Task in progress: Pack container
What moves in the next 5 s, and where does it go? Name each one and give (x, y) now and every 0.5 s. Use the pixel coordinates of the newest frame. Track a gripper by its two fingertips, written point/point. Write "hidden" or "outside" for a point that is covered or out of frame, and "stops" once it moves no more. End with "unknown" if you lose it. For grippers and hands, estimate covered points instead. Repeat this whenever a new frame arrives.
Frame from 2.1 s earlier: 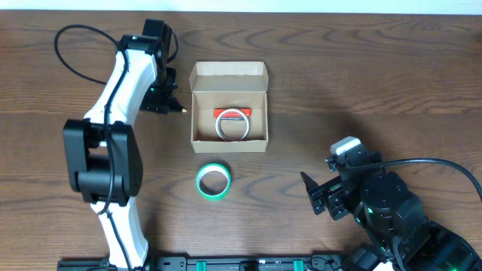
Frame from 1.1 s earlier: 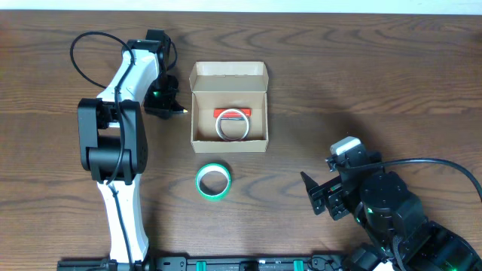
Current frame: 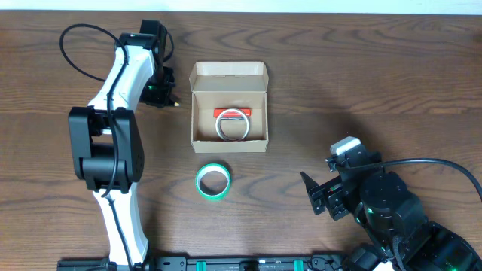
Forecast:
black correction tape dispenser: (163, 100) (175, 95) (189, 90) (212, 99) (225, 111) (224, 121) hidden (212, 137) hidden (211, 137) (211, 137)
robot's left gripper: (160, 105)/(163, 95) (164, 96)/(168, 85) (180, 91)/(186, 80) (219, 106)/(228, 95) (221, 115)/(229, 105) (215, 134)/(223, 123) (214, 132)/(226, 112) (184, 159)/(202, 127) (191, 203)/(198, 167) (201, 211)/(207, 180) (210, 209)/(214, 190)

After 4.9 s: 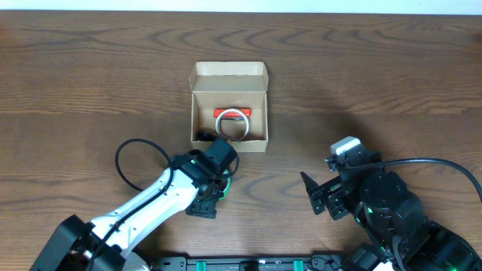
green tape roll: (213, 181) (215, 181) (212, 169) (214, 150) (216, 131) (218, 112) (218, 116) (219, 120) (217, 121) (214, 123) (212, 125)
robot's left gripper: (208, 211)/(213, 188) (213, 200)/(213, 199) (205, 188)/(205, 187) (210, 132)/(210, 131) (210, 127)/(210, 126) (211, 129)/(212, 128) (215, 135)/(215, 130) (217, 144)/(218, 125) (212, 139)/(216, 106) (213, 120)/(226, 101) (226, 120)/(229, 118)

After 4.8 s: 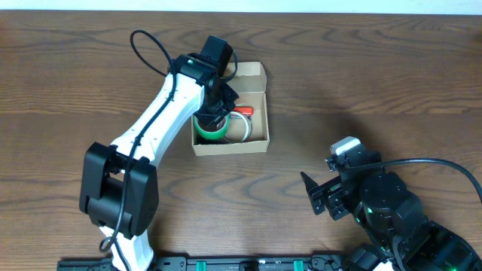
robot's left gripper: (223, 117)/(227, 113) (225, 123)/(230, 119) (211, 116)/(237, 93) (197, 108)/(228, 81) (196, 107)/(226, 80) (186, 114)/(218, 89) (173, 109)/(206, 85) (133, 79)/(147, 57) (150, 78)/(150, 78) (176, 92)/(176, 91) (187, 95)/(187, 95)
robot's right gripper: (303, 173)/(345, 151) (303, 173)/(345, 151) (303, 173)/(345, 151) (303, 173)/(345, 151) (303, 173)/(345, 151) (297, 158)/(341, 133) (301, 106)/(349, 92) (325, 67)/(332, 68) (306, 79)/(306, 79) (294, 90)/(294, 90) (275, 93)/(275, 93)

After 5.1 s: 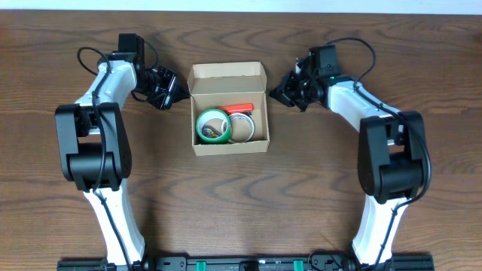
cardboard box with lid: (229, 109) (230, 108) (230, 99) (230, 92) (227, 92) (227, 103) (227, 114) (227, 121) stops
robot's left gripper: (188, 95)/(189, 95) (196, 93)/(196, 93) (197, 84)/(198, 84) (198, 78)/(198, 77) (199, 69)/(199, 69) (199, 73)/(200, 73) (178, 85)/(178, 84) (159, 87)/(160, 86) (158, 88)/(159, 88) (137, 74)/(166, 58) (133, 57)/(168, 40)
robot's right gripper: (271, 94)/(271, 94) (265, 87)/(265, 87) (261, 74)/(261, 74) (259, 72)/(259, 72) (259, 60)/(259, 60) (261, 69)/(261, 69) (240, 106)/(240, 106) (235, 124)/(235, 124) (232, 128)/(232, 128) (206, 123)/(240, 107) (242, 101)/(280, 83)

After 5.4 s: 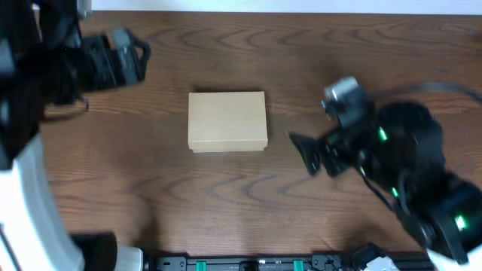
robot's left gripper: (99, 60)/(147, 52) (98, 160)/(149, 159) (103, 219)/(151, 221) (103, 225)/(150, 227) (89, 199)/(140, 200) (112, 186)/(156, 191) (118, 185)/(158, 188) (118, 195)/(157, 197) stops
robot's right gripper: (291, 132)/(333, 106) (324, 196)/(366, 167) (323, 209)/(362, 183) (323, 210)/(362, 183) (323, 210)/(362, 183) (323, 210)/(362, 183) (323, 210)/(362, 183) (323, 210)/(362, 183) (327, 205)/(367, 180) (325, 187)/(365, 174) (328, 188)/(365, 185)

